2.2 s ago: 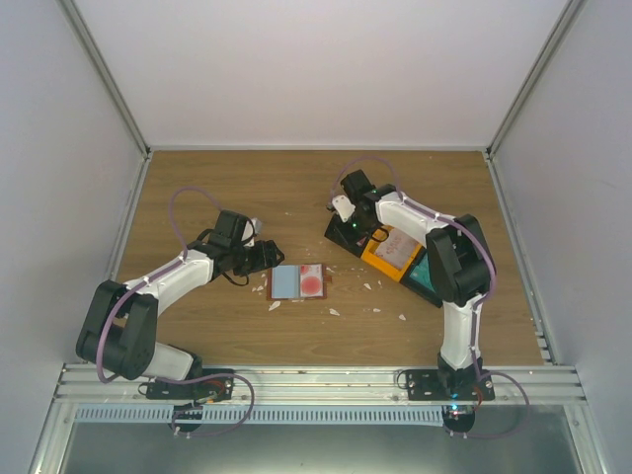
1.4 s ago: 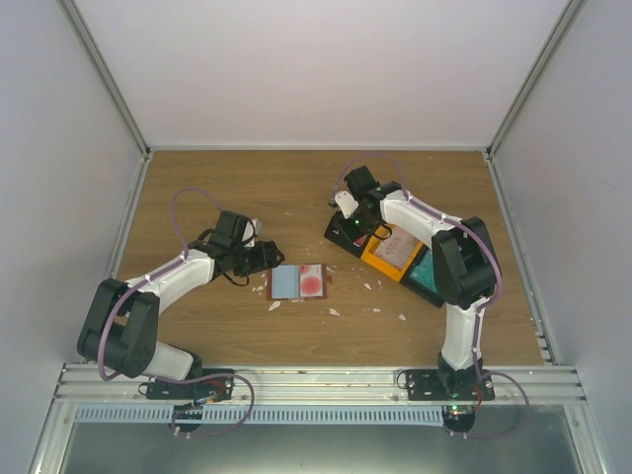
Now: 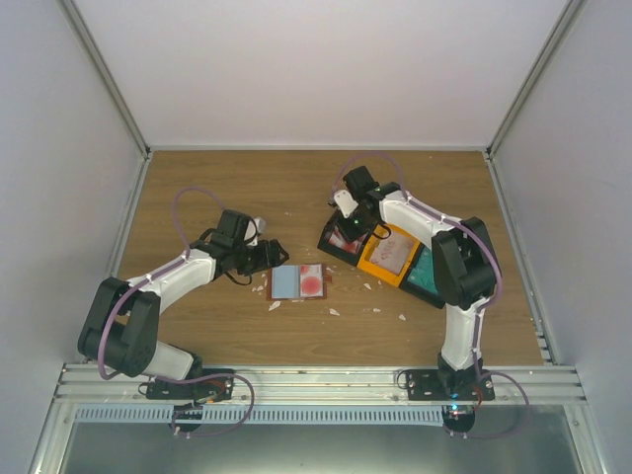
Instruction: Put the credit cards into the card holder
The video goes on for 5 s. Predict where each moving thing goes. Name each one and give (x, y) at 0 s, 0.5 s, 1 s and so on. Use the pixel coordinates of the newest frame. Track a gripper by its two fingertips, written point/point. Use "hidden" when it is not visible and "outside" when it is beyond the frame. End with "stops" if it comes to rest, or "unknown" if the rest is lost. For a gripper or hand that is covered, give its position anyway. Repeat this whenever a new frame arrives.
red-and-white credit card: (347, 230) (355, 217) (359, 213) (357, 215) (359, 214) (358, 213) (357, 214) (355, 215) (352, 225) (349, 227) (342, 226)
robot's left gripper: (267, 263)/(288, 256) (303, 245)/(327, 238) (341, 233)/(354, 227) (357, 228)/(360, 226) (361, 225)/(361, 225) (360, 224)/(361, 224) (360, 225)/(360, 225) (357, 223)/(358, 223) (355, 220)/(355, 219) (350, 224)/(351, 224) (340, 225)/(340, 224)
robot's right gripper: (344, 234)/(344, 234) (354, 213)/(355, 212) (361, 209)/(361, 209) (358, 210)/(359, 211) (368, 206)/(370, 207) (372, 210)/(374, 211) (368, 213)/(369, 213) (367, 209)/(367, 209) (371, 203)/(371, 203) (370, 209)/(370, 209) (377, 203)/(377, 203)

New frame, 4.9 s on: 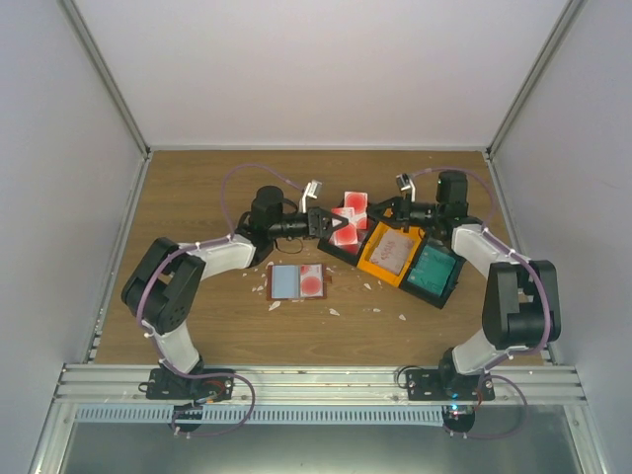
red-and-white credit card: (344, 226) (335, 227) (334, 226) (335, 223) (335, 226) (332, 234) (311, 250) (301, 257) stops
red-and-white credit card: (355, 210) (346, 212) (344, 211) (347, 206) (356, 197) (360, 199) (353, 214) (349, 229) stops
robot's left gripper: (345, 222)/(345, 222) (333, 226)/(333, 225) (337, 223)/(337, 223) (338, 221)/(339, 219) (339, 225)/(339, 223) (336, 230)/(336, 230) (313, 244)/(313, 244) (301, 255)/(301, 255) (299, 255)/(300, 255) (297, 253)/(298, 253) (304, 255)/(304, 255)
robot's right gripper: (369, 210)/(369, 210) (388, 192)/(390, 195) (350, 208)/(353, 211) (350, 201)/(351, 201) (356, 196)/(356, 197) (369, 189)/(369, 190) (354, 216)/(354, 216) (346, 225)/(348, 225) (332, 236)/(342, 232) (315, 247)/(333, 243) (307, 257)/(313, 257)

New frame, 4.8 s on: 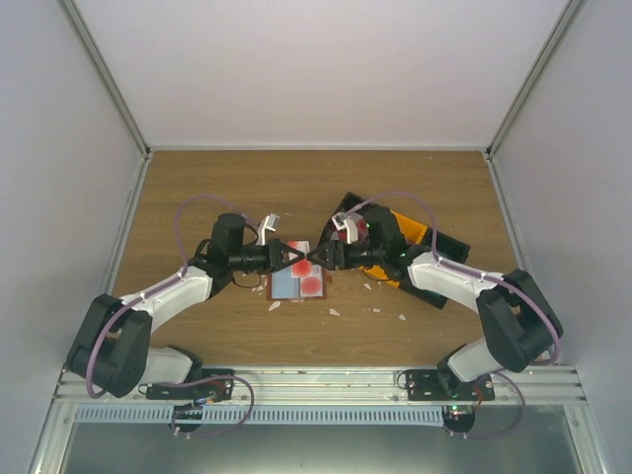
red-and-white credit card: (300, 259) (300, 257) (303, 263) (306, 275) (306, 280) (303, 281) (301, 282) stops
robot's left gripper: (302, 255)/(302, 255) (304, 255)/(305, 255) (289, 257)/(299, 250) (267, 274)/(277, 269) (269, 285)/(271, 284) (276, 288)/(277, 287) (282, 293)/(283, 293) (283, 293)/(283, 293) (283, 293)/(284, 293) (271, 295)/(277, 293) (283, 289)/(286, 288)
robot's right gripper: (308, 257)/(319, 256) (308, 258)/(309, 258) (308, 260)/(308, 260) (312, 274)/(312, 274) (311, 278)/(311, 279) (309, 279)/(310, 279) (307, 283)/(307, 283) (303, 284)/(303, 285) (303, 285)/(303, 285) (306, 282)/(314, 283) (305, 286)/(305, 286)

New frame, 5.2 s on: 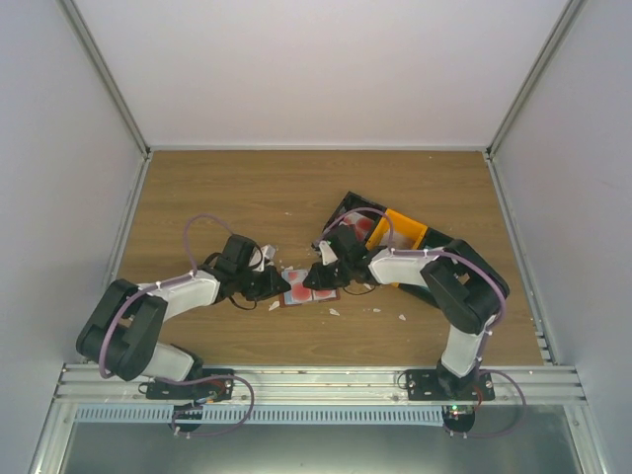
red-and-white credit card: (300, 285) (300, 285) (297, 285) (297, 283) (300, 282) (311, 281) (320, 282) hidden hidden hidden hidden
robot's left gripper: (287, 288)/(290, 287) (285, 292)/(289, 290) (286, 292)/(292, 290) (293, 290)/(298, 287) (294, 289)/(298, 288) (305, 282)/(313, 280) (313, 276)/(327, 273) (302, 254)/(320, 253) (301, 259)/(317, 256) (313, 253)/(325, 249) (324, 247)/(332, 243)
robot's right gripper: (304, 284)/(307, 284) (309, 283)/(311, 283) (306, 286)/(306, 286) (305, 286)/(307, 285) (306, 281)/(308, 281) (317, 268)/(321, 267) (350, 240)/(362, 240) (379, 229)/(402, 225) (374, 227)/(397, 224) (370, 219)/(391, 216) (384, 239)/(400, 236)

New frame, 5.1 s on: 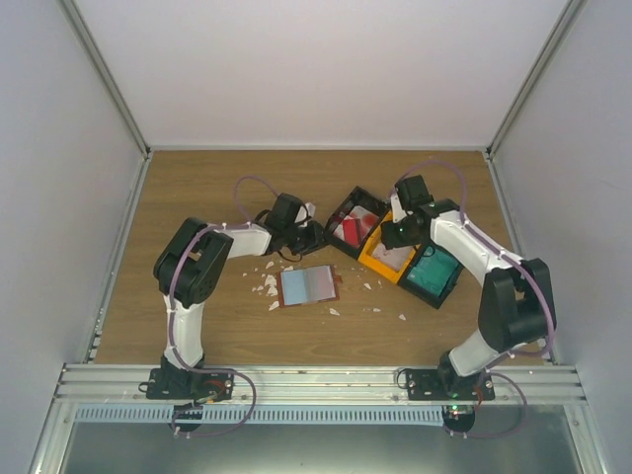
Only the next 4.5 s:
pale patterned credit card: (394, 250) (399, 248) (398, 248) (396, 249) (394, 249) (395, 249) hidden hidden (387, 235) (363, 236)
robot's left gripper: (326, 245)/(334, 241) (335, 236)/(343, 232) (340, 250)/(350, 245) (359, 258)/(366, 256) (367, 266)/(373, 264) (368, 264)/(374, 262) (368, 264)/(374, 262) (367, 264)/(374, 262) (362, 261)/(374, 258) (332, 250)/(354, 253)
robot's right gripper: (383, 241)/(398, 238) (379, 252)/(396, 248) (376, 251)/(395, 246) (379, 252)/(389, 249) (378, 248)/(387, 246) (375, 253)/(383, 251) (372, 258)/(383, 256) (380, 259)/(381, 258) (387, 238)/(388, 238) (367, 233)/(367, 233)

